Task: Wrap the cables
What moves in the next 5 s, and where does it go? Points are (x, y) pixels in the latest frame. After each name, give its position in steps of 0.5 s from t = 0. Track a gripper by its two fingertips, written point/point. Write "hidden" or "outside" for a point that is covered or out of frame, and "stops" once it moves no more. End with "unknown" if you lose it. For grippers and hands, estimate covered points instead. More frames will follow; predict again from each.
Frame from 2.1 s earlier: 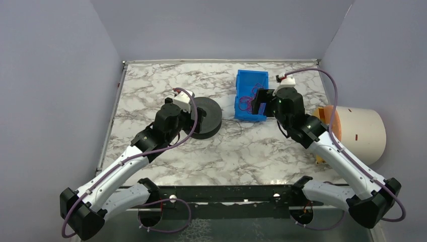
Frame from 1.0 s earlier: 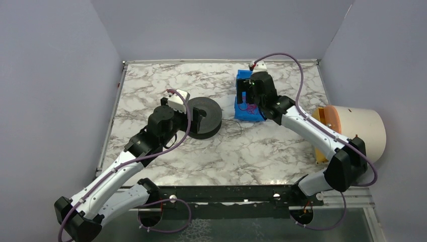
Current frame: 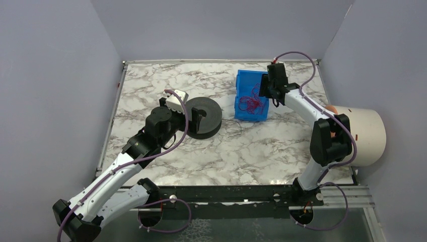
thin red cable: (252, 104) (252, 104) (253, 102) (252, 99) (252, 99) (252, 99) (252, 99) (252, 99) (253, 94) (256, 81) (252, 80)
robot's right gripper: (262, 92)/(272, 93) (266, 95)/(267, 95) (267, 92)/(268, 92) (263, 91)/(269, 90) (255, 84)/(263, 83) (246, 95)/(254, 94) (248, 103)/(256, 103) (251, 102)/(252, 102) (253, 89)/(253, 89) (260, 67)/(260, 67) (260, 61)/(260, 61)

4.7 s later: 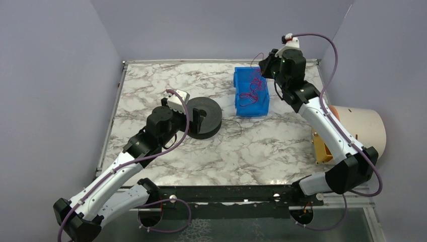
thin red cable: (257, 78) (249, 82) (240, 105) (237, 123) (238, 136) (239, 142) (237, 139) (232, 144) (227, 147) (221, 138) (224, 140)
robot's left gripper: (183, 110)/(203, 117) (186, 110)/(205, 118) (197, 111)/(213, 123) (211, 116)/(220, 136) (220, 130)/(220, 151) (225, 137)/(224, 149) (226, 142)/(226, 147) (224, 145)/(224, 145) (222, 143)/(222, 143) (221, 127)/(221, 127) (222, 123)/(222, 123)
robot's right gripper: (261, 62)/(261, 62) (253, 65)/(253, 65) (244, 90)/(244, 90) (246, 109)/(246, 109) (251, 129)/(251, 129) (251, 128)/(251, 128) (248, 123)/(248, 123) (244, 112)/(243, 110) (241, 106)/(245, 103) (235, 121)/(240, 115) (218, 119)/(224, 113)

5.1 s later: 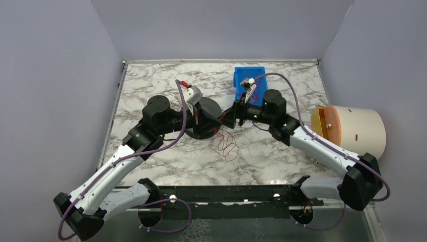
thin red cable: (225, 141) (222, 134) (222, 133) (212, 145) (205, 154) (210, 141) (211, 135) stops
robot's left gripper: (222, 123)/(222, 123) (223, 125)/(223, 125) (215, 128)/(215, 128) (207, 130)/(207, 130) (203, 132)/(203, 132) (208, 112)/(208, 112) (210, 98)/(210, 98) (211, 94)/(211, 94) stops
robot's right gripper: (216, 120)/(222, 114) (219, 119)/(227, 117) (231, 112)/(240, 112) (242, 114)/(248, 114) (246, 114)/(251, 114) (243, 112)/(250, 111) (236, 124)/(242, 122) (232, 139)/(239, 138) (227, 129)/(232, 129) (224, 123)/(227, 124) (222, 120)/(224, 122)

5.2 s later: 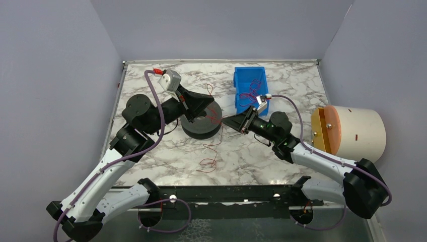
thin red cable: (212, 132) (213, 133) (218, 139) (225, 136) (243, 137) (236, 140) (234, 144) (233, 149) stops
robot's left gripper: (213, 97)/(213, 97) (215, 99)/(215, 99) (221, 121)/(221, 121) (227, 127)/(227, 128) (216, 114)/(226, 123) (211, 109)/(221, 120) (217, 114)/(225, 128) (225, 123)/(227, 138) (230, 134)/(229, 144) (230, 142)/(230, 142) (228, 134)/(228, 134)
robot's right gripper: (223, 120)/(224, 121) (224, 119)/(224, 119) (242, 104)/(242, 104) (271, 84)/(271, 84) (272, 80)/(272, 80) (247, 96)/(247, 96) (235, 121)/(235, 121) (233, 140)/(233, 140) (231, 147)/(231, 147) (230, 147)/(230, 147) (234, 141)/(236, 129)

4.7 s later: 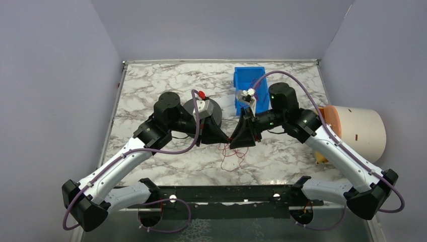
robot's left gripper: (230, 141)/(230, 141) (225, 128)/(225, 128) (223, 120)/(223, 120) (224, 118)/(224, 118) (225, 117)/(225, 117) (226, 116)/(226, 116) (218, 110)/(223, 120) (215, 107)/(223, 119) (221, 114)/(229, 126) (216, 110)/(224, 120) (219, 115)/(221, 117)
robot's right gripper: (230, 147)/(229, 142) (239, 137)/(243, 125) (232, 132)/(236, 121) (222, 130)/(223, 120) (220, 133)/(220, 126) (221, 131)/(221, 131) (224, 135)/(224, 135) (228, 131)/(228, 131) (227, 133)/(227, 133) (224, 137)/(224, 137) (222, 135)/(222, 135)

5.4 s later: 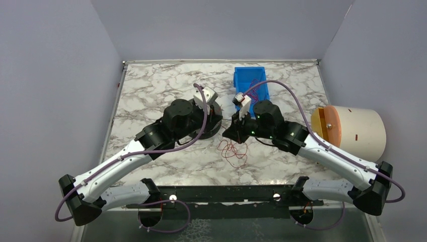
robot's left gripper: (222, 116)/(222, 116) (223, 113)/(223, 113) (228, 108)/(228, 108) (231, 109)/(231, 109) (221, 107)/(224, 109) (204, 103)/(214, 108) (196, 105)/(210, 109) (198, 115)/(212, 121) (174, 110)/(189, 110) (172, 115)/(182, 110) (178, 118)/(186, 112)
robot's right gripper: (224, 133)/(224, 133) (223, 133)/(223, 133) (217, 134)/(217, 134) (214, 136)/(214, 136) (221, 133)/(221, 133) (230, 130)/(230, 130) (248, 122)/(248, 122) (258, 122)/(258, 122) (250, 128)/(250, 128) (245, 130)/(245, 130) (243, 132)/(243, 132)

